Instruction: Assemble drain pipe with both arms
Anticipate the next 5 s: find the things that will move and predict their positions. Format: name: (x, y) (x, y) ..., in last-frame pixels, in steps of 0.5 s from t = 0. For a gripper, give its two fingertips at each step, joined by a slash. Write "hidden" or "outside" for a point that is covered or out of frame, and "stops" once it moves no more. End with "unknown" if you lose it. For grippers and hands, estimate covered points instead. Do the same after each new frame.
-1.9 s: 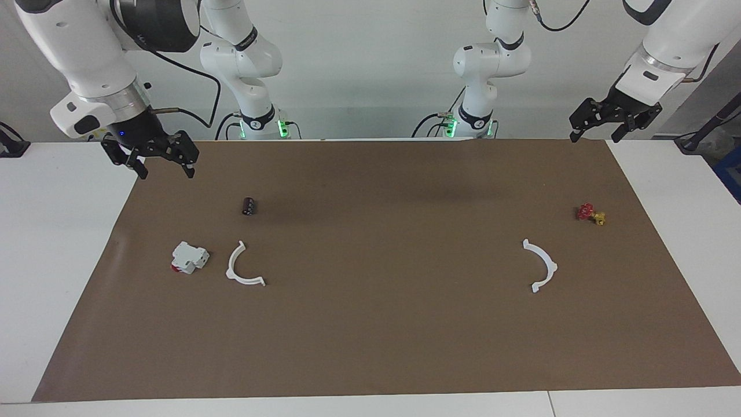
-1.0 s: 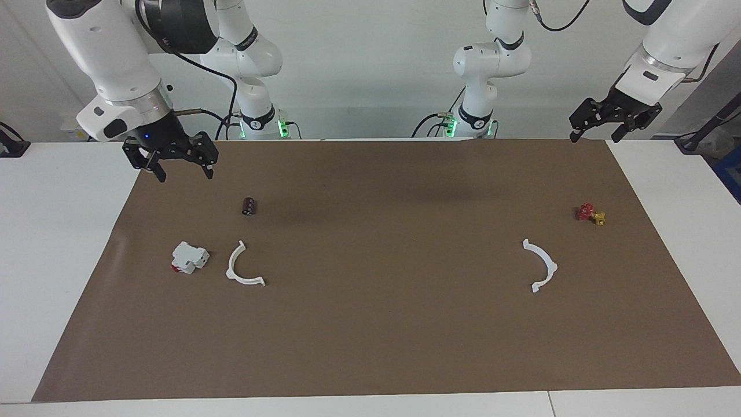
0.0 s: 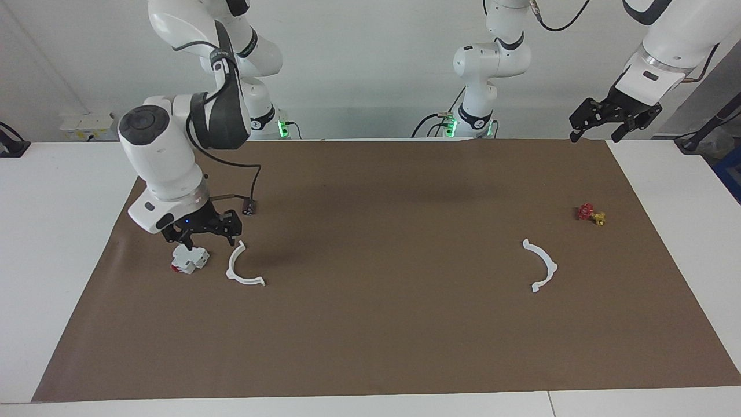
white half-ring pipe clamp: (241, 266) (241, 266) (241, 266) (241, 266) (241, 266) (245, 265) (245, 270) (267, 275) (314, 266) (349, 258) (370, 262)
robot's right gripper: (203, 265)/(240, 260) (217, 267)/(247, 261) (210, 267)/(238, 261) (218, 267)/(242, 261) (224, 268)/(241, 263) (231, 267)/(236, 266) (231, 271)/(233, 271) (254, 269)/(257, 269) (308, 253)/(310, 253) (350, 244)/(353, 245) (367, 252)/(369, 253)

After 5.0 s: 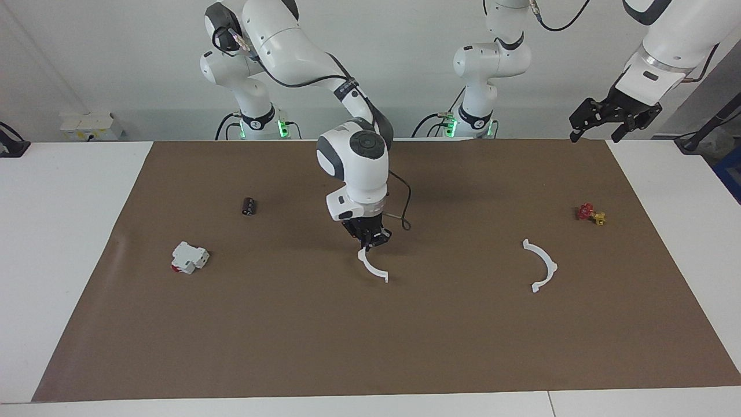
robot's left gripper: (576, 139)/(615, 138) (576, 139)/(615, 138) (576, 139)/(615, 138) (575, 138)/(614, 138) (575, 152)/(614, 151) (566, 189)/(602, 188) (551, 237)/(584, 236) (543, 265)/(574, 263) (552, 274)/(581, 272) (544, 270)/(571, 270) (548, 266)/(558, 266)
robot's right gripper: (367, 252)/(369, 253) (376, 258)/(378, 259) (373, 257)/(385, 261) (362, 252)/(387, 261) (298, 244)/(329, 251) (193, 193)/(233, 196) (170, 161)/(214, 161) (151, 161)/(193, 161) (162, 170)/(205, 168) (162, 177)/(206, 175) (152, 169)/(195, 169)

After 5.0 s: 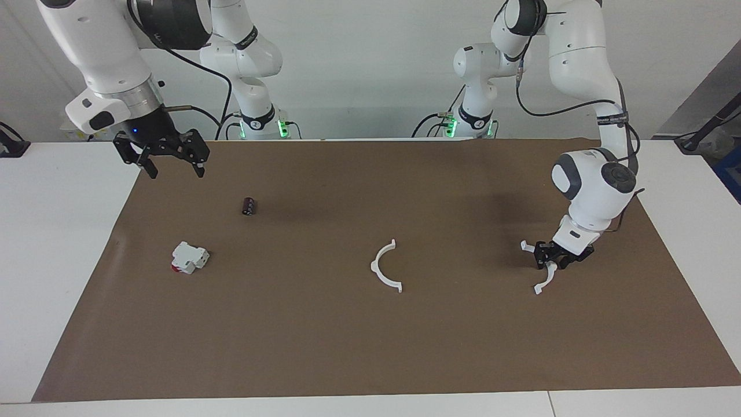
white half-ring pipe clamp: (542, 265) (532, 266) (486, 266) (448, 264) (424, 264) (418, 264) (414, 265) stops
robot's left gripper: (549, 266)/(558, 266) (539, 270)/(546, 270) (495, 271)/(502, 271) (447, 262)/(454, 261) (426, 263)/(433, 262) (425, 263)/(431, 262) (419, 264)/(426, 263) (418, 264)/(425, 263) (418, 264)/(425, 263) (411, 263)/(428, 261) (404, 263)/(435, 259)

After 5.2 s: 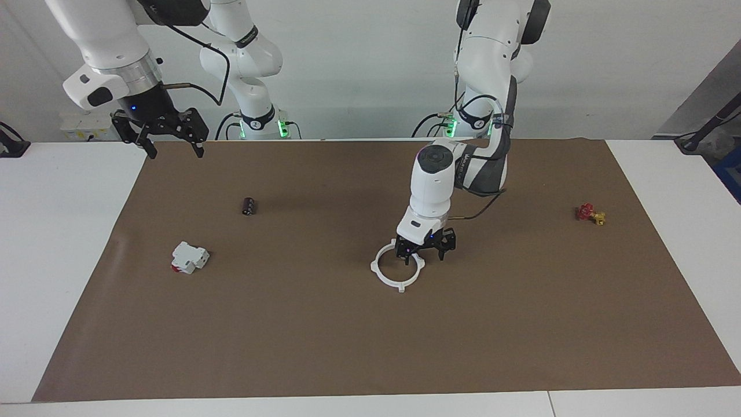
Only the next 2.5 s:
robot's left gripper: (408, 263)/(440, 259) (450, 255)/(483, 249) (501, 228)/(536, 226) (548, 195)/(586, 197) (568, 158)/(610, 161) (563, 151)/(603, 154)

